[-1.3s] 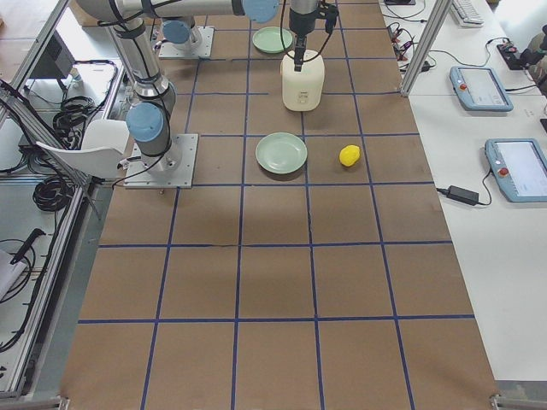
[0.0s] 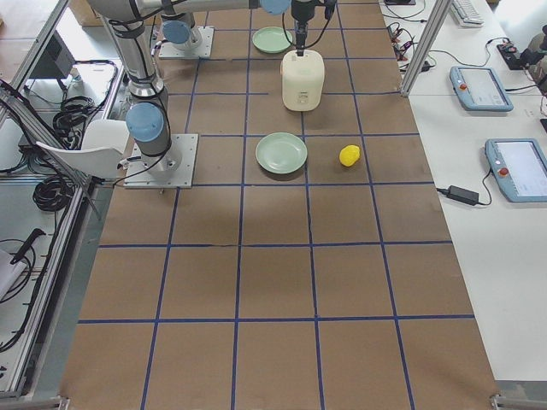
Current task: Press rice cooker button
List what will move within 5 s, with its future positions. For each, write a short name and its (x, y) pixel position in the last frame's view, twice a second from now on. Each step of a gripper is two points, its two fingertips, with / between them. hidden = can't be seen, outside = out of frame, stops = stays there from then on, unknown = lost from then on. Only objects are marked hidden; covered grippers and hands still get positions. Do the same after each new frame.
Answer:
cream rice cooker lid: (303, 66) (303, 66) (303, 66) (303, 66) (303, 66) (303, 66) (303, 65) (303, 50) (303, 35) stops
black robot gripper: (299, 56)/(302, 56) (303, 56)/(305, 56) (304, 60)/(306, 60) (303, 67)/(305, 67) (303, 70)/(305, 70) (303, 73)/(305, 73) (304, 69)/(306, 69) (302, 55)/(304, 55) (301, 46)/(303, 46) (302, 52)/(304, 52) (297, 60)/(299, 60)

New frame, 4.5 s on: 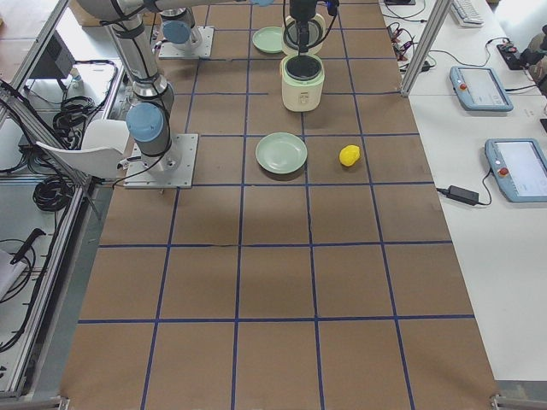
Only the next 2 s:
black robot gripper: (302, 52)/(304, 52) (297, 59)/(299, 59) stops

